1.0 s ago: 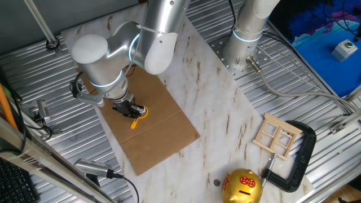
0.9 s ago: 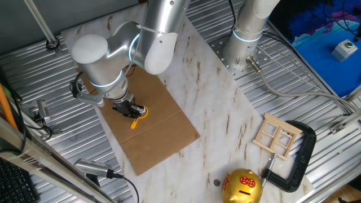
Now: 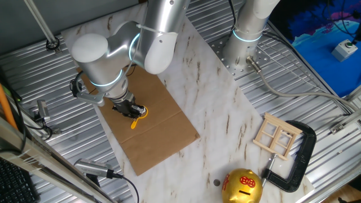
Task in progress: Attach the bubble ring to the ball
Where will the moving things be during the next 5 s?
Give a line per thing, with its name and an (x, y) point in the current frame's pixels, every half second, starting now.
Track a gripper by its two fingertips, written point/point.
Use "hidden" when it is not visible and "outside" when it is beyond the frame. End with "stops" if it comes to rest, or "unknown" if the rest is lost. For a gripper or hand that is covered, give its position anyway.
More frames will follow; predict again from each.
gripper: (135, 119)/(135, 119) (135, 119)/(135, 119) (135, 119)/(135, 119) (135, 119)/(135, 119) (135, 120)/(135, 120) (135, 120)/(135, 120) (135, 120)/(135, 120) (135, 120)/(135, 120) (134, 120)/(134, 120) (131, 111)/(131, 111) (121, 98)/(121, 98)

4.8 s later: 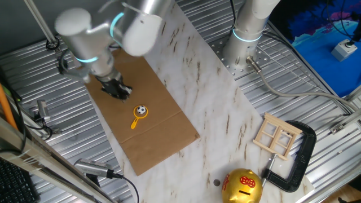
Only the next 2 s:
gripper: (125, 103)/(125, 103) (118, 96)/(118, 96) (119, 96)/(119, 96) (118, 94)/(118, 94) (108, 85)/(108, 85)

